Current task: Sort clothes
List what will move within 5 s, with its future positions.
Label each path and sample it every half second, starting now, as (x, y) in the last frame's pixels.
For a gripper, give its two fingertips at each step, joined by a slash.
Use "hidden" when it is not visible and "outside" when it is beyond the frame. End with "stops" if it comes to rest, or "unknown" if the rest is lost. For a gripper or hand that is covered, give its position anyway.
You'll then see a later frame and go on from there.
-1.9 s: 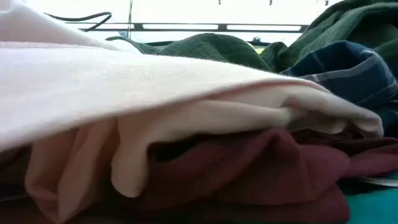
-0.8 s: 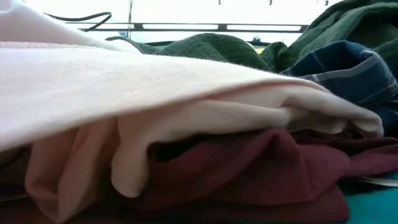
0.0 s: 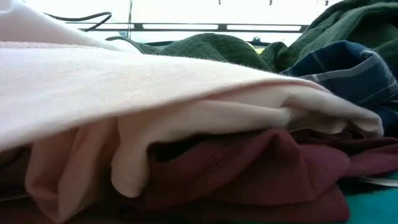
robot's right gripper: (313, 82)/(312, 83) (313, 82)/(312, 83) (313, 82)/(312, 83) (313, 82)/(312, 83) (313, 82)/(312, 83) (313, 82)/(312, 83) (313, 82)/(312, 83) (313, 82)/(312, 83) (315, 70)/(315, 71) (302, 41)/(302, 41) (266, 35)/(265, 37)

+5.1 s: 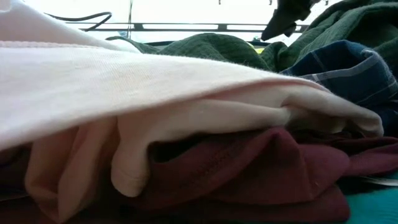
yellow garment: (235, 55) (235, 55) (235, 55) (235, 48) (232, 32) (223, 18) (225, 16) (241, 22) hidden hidden hidden
robot's right gripper: (262, 36)/(261, 40) (252, 69)/(249, 74) (243, 97)/(239, 99) (236, 69)/(236, 69) outside outside outside outside (211, 50)/(211, 50) (209, 65)/(212, 67) (222, 43)/(227, 48)

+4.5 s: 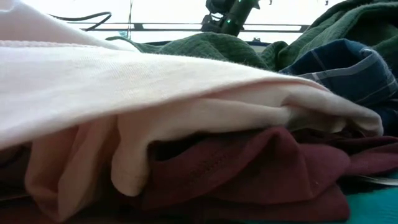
black garment with drawstring: hidden hidden hidden hidden hidden hidden hidden hidden (183, 26) (169, 17) hidden
robot's left gripper: (103, 103)/(103, 103) (103, 103)/(103, 103) (105, 99)/(104, 99) (112, 78)/(112, 77) (107, 55)/(106, 54) (96, 47)/(96, 46) (95, 49)/(94, 49) (95, 53)/(95, 53) (96, 56)/(96, 56) stops
robot's right gripper: (209, 65)/(212, 67) (222, 43)/(227, 48) (249, 13)/(254, 20) outside (225, 7)/(226, 13) (174, 68)/(176, 71) (172, 111)/(173, 111) (182, 40)/(182, 40) outside outside outside

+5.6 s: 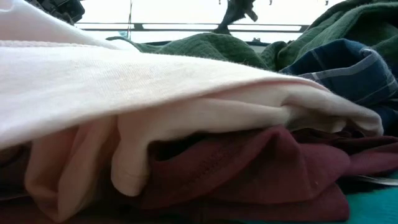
robot's left gripper: (98, 57)/(97, 56) (98, 57)/(98, 56) (98, 58)/(98, 58) (100, 63)/(100, 63) (103, 59)/(103, 59) (97, 35)/(97, 35) (89, 28)/(88, 27) (101, 46)/(95, 33) (71, 55)/(61, 39) (52, 89)/(40, 78) (52, 119)/(41, 113)
robot's right gripper: (221, 28)/(221, 28) (209, 98)/(209, 98) (207, 128)/(209, 129) (206, 79)/(210, 83) (224, 9)/(226, 16) outside outside (299, 12)/(302, 16) (298, 18)/(297, 26) (280, 10)/(278, 21) (283, 6)/(279, 17)

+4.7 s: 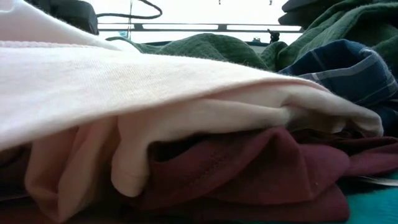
white garment: hidden hidden hidden (152, 20) (176, 19) hidden hidden hidden hidden hidden hidden
robot's left gripper: (56, 98)/(45, 89) (44, 124)/(41, 123) (71, 51)/(71, 51) outside outside outside (182, 35)/(184, 32) (146, 31)/(147, 27) (102, 71)/(102, 67) (84, 124)/(82, 124) (77, 148)/(77, 148)
robot's right gripper: (283, 9)/(279, 20) (284, 6)/(279, 17) (282, 6)/(278, 18) (276, 14)/(273, 24) (264, 22)/(263, 31) (264, 25)/(263, 34) stops

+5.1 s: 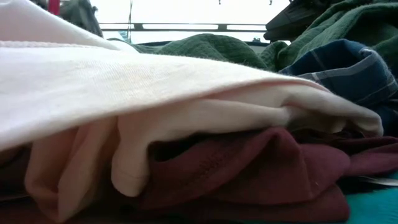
coral pink and grey garment: (72, 22) (114, 22) (125, 22) (102, 24) (99, 34) (99, 36) hidden hidden hidden hidden hidden
robot's left gripper: (80, 139)/(80, 139) (131, 23)/(131, 23) outside (117, 11)/(117, 10) (109, 34)/(109, 33) (109, 37)/(109, 36) (109, 37)/(109, 35) (117, 33)/(117, 30) (104, 79)/(104, 78) (114, 101)/(112, 100) (116, 101)/(114, 100)
robot's right gripper: (266, 28)/(264, 37) (266, 28)/(264, 36) (263, 31)/(262, 39) (264, 30)/(262, 38) (264, 30)/(262, 38) (264, 30)/(262, 38) (264, 30)/(262, 38) (218, 31)/(217, 40) (184, 51)/(184, 60) stops

